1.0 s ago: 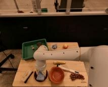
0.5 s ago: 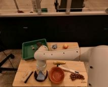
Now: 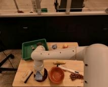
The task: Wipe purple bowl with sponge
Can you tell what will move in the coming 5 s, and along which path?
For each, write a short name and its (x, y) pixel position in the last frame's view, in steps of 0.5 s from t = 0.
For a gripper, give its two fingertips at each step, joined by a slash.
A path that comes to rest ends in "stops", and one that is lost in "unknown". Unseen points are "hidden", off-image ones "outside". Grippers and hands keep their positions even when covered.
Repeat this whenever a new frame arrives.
blue sponge: (39, 76) (41, 78) (42, 78) (40, 76) (38, 77) (40, 77) (42, 77) (40, 77) (37, 76) (36, 80) (40, 79)
robot's right gripper: (38, 75)/(38, 75) (38, 79)/(38, 78) (43, 78)/(42, 77) (40, 75)/(39, 75) (38, 76)/(37, 76) (39, 78)/(38, 78) (42, 77)/(41, 77) (41, 75)/(40, 75) (37, 75)/(36, 75) (36, 79)/(35, 79) (40, 79)/(39, 79)

